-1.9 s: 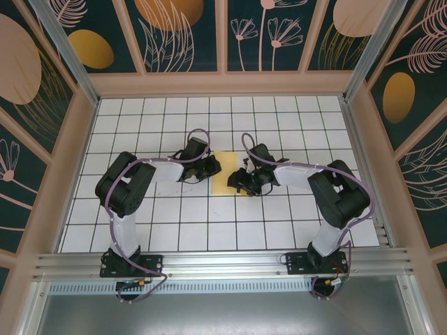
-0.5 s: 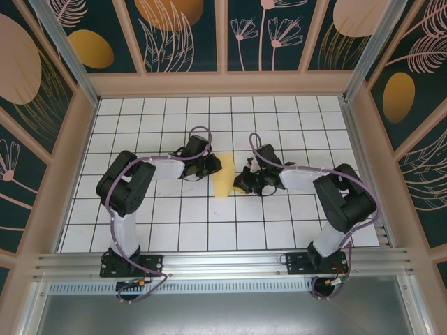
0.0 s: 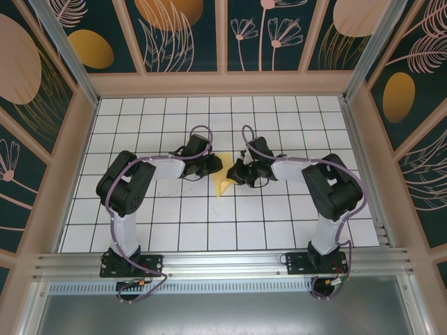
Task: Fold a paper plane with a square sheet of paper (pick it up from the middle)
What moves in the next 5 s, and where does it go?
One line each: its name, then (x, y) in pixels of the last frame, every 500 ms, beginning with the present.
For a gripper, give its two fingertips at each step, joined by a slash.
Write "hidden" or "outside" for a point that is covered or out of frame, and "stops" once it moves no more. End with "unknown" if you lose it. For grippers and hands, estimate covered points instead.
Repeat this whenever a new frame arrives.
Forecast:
robot's left gripper: (217, 167)/(220, 166) (212, 165)/(214, 165) (213, 165)/(214, 165) (213, 165)/(214, 165) (213, 165)/(214, 165) (213, 165)/(214, 165) (213, 165)/(214, 165) (213, 165)/(214, 165) (213, 165)/(215, 164) (197, 164)/(201, 163) (203, 168)/(205, 167)
robot's right gripper: (227, 179)/(227, 179) (224, 179)/(224, 179) (221, 178)/(221, 178) (220, 178)/(220, 178) stops

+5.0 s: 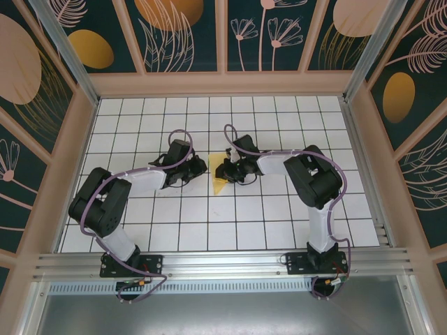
robot's left gripper: (203, 168)/(205, 167) (213, 174)/(214, 173) (213, 177)/(213, 177) (213, 176)/(213, 176) stops
robot's right gripper: (216, 177)/(218, 178) (218, 178)/(218, 178) (218, 178)/(218, 178) (220, 182)/(220, 182) (217, 187)/(217, 187) (217, 189)/(218, 189) (217, 190)/(217, 190) (214, 193)/(214, 193) (214, 190)/(214, 190) (222, 180)/(222, 180) (223, 181)/(224, 181)

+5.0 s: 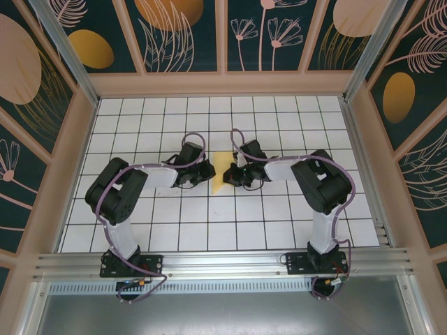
robot's left gripper: (212, 173)/(214, 173) (214, 179)/(216, 178) (216, 187)/(216, 187) (216, 187)/(216, 187) (216, 187)/(216, 186) (220, 183)/(221, 183) (219, 188)/(220, 188) stops

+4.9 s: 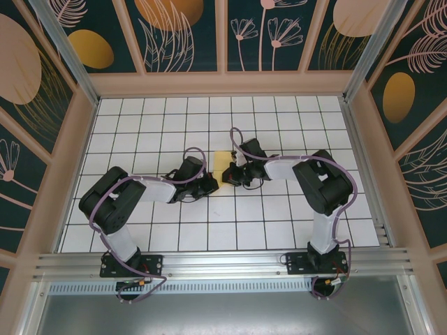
yellow paper sheet: (224, 170) (224, 169) (224, 169) (224, 169) (224, 169) (224, 169) (226, 169) (226, 169) (226, 169) (230, 163) (234, 161)
robot's left gripper: (217, 187)/(217, 187) (217, 187)/(217, 187) (217, 187)/(217, 187) (216, 187)/(217, 187) (216, 187)/(217, 187) (217, 178)/(220, 177) (215, 178)/(216, 177) (214, 178)/(215, 177) (213, 178)/(215, 177) (212, 169)/(219, 167) (213, 167)/(223, 168)
robot's right gripper: (222, 181)/(222, 181) (227, 174)/(228, 174) (235, 163)/(236, 163) (224, 181)/(224, 181) (239, 168)/(239, 169) (241, 165)/(243, 166) (235, 173)/(240, 176) (232, 173)/(236, 175) (229, 173)/(232, 175) (234, 167)/(234, 167) (239, 165)/(239, 165)

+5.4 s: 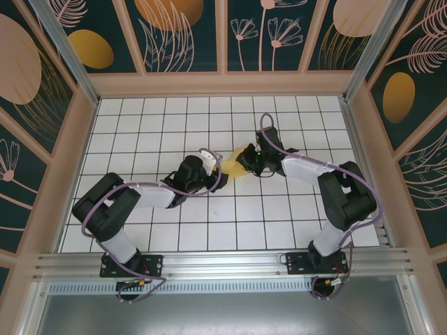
yellow paper sheet: (235, 163) (236, 164) (237, 167) (237, 172) (236, 175) (234, 176) stops
robot's left gripper: (219, 169)/(227, 174) (222, 170)/(228, 176) (225, 172)/(226, 173) (225, 180)/(225, 180) (226, 183)/(226, 183) (226, 183)/(226, 183) (224, 185)/(227, 184) (218, 177)/(222, 175) (225, 180)/(227, 180) stops
robot's right gripper: (237, 162)/(237, 162) (235, 163)/(236, 163) (234, 161)/(238, 166) (240, 162)/(247, 168) (236, 173)/(243, 177) (231, 173)/(238, 177) stops

